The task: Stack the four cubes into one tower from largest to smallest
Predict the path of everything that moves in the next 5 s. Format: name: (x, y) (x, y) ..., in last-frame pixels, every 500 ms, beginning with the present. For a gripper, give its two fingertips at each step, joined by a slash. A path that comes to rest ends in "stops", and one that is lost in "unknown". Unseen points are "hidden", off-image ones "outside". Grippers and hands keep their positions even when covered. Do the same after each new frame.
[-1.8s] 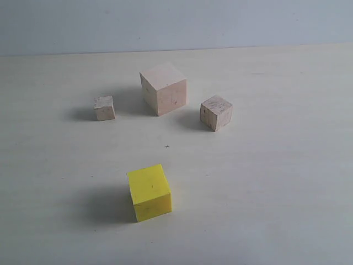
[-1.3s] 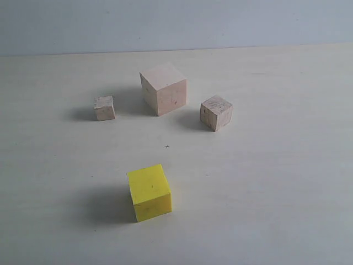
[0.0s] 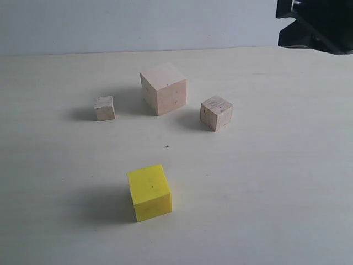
large wooden cube: (163, 89) (163, 89) (163, 89) (163, 89) (163, 89) (158, 91) (146, 97) (136, 102) (136, 102) (138, 102) (145, 102)
robot's right gripper: (278, 40)/(278, 40) (246, 70)/(246, 70) (220, 27)/(221, 27) (204, 52)/(204, 52) (185, 63)/(185, 63) (171, 67)/(171, 67) (155, 85)/(156, 85) (154, 71)/(155, 71) (125, 78)/(125, 78) (103, 85)/(103, 85) (114, 89)/(114, 89)

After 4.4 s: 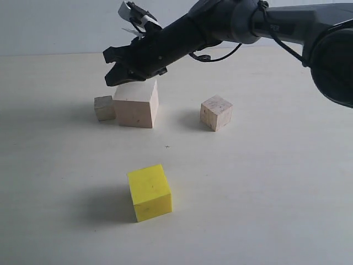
large wooden cube: (136, 102) (144, 102) (152, 102) (156, 102) (156, 102) (158, 103) (159, 104) (163, 113) (164, 118) (163, 118) (160, 119)
robot's right gripper: (107, 83)/(107, 83) (108, 87)/(109, 87) (120, 90)/(121, 90) (132, 87)/(132, 87) (140, 59)/(140, 59) (142, 69)/(142, 69) (152, 80)/(152, 80) (158, 86)/(158, 86) (197, 70)/(198, 70) (192, 109)/(192, 109) (183, 114)/(184, 114)

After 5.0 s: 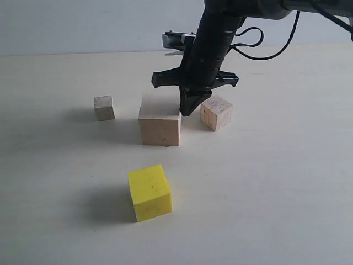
yellow cube: (149, 193) (149, 193) (149, 193) (149, 193) (149, 193) (149, 193) (149, 193) (151, 192) (153, 192) (156, 162) (157, 69)
robot's right gripper: (183, 114)/(184, 114) (181, 112)/(181, 112) (193, 109)/(193, 108) (202, 72)/(203, 72) (159, 170)/(160, 170) (108, 193)/(167, 164) (111, 211)/(170, 184) (120, 208)/(176, 184) (131, 196)/(168, 182) (129, 177)/(168, 162) (133, 66)/(176, 62)

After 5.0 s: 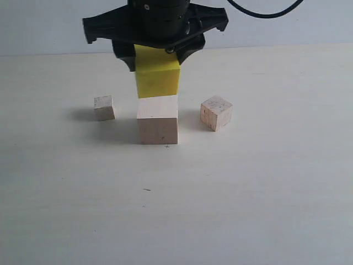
yellow cube: (157, 69) (168, 81) (150, 75) (156, 87) (155, 82) (154, 76) (155, 76) (160, 86) (160, 86) (159, 85) (157, 94)
robot's right gripper: (133, 66)/(176, 62) (145, 79)/(182, 79) (130, 73)/(165, 74) (137, 85)/(171, 83) (135, 86)/(169, 85) (136, 74)/(171, 74) (136, 74)/(171, 74) (141, 84)/(175, 82) (141, 84)/(176, 83) (141, 83)/(175, 82) (138, 91)/(171, 90)

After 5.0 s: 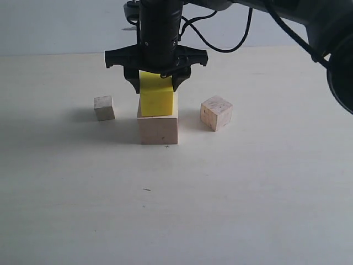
robot's right gripper: (138, 91)/(171, 90) (137, 91)/(172, 90) (136, 89)/(171, 90) (132, 88)/(172, 91) (136, 86)/(175, 89) (138, 83)/(177, 86) (132, 87)/(172, 87) (132, 87)/(172, 87) (133, 88)/(173, 87) (130, 61)/(174, 60) outside

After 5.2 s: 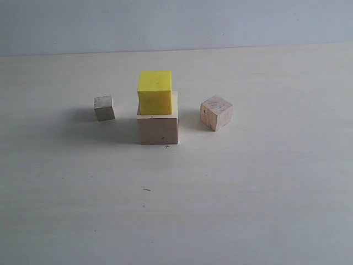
medium wooden cube: (216, 113) (216, 113) (216, 113) (216, 113) (216, 113) (216, 113) (217, 112) (218, 112) (209, 86) (192, 37) (146, 36)
robot's right gripper: outside (202, 23)/outside (243, 71)/(276, 47) (205, 81)/(231, 60) (196, 85)/(225, 69) (202, 103)/(228, 85) (203, 114)/(227, 96) (208, 116)/(225, 103) (217, 69)/(243, 62) (177, 28)/(212, 31) (124, 32)/(160, 36)

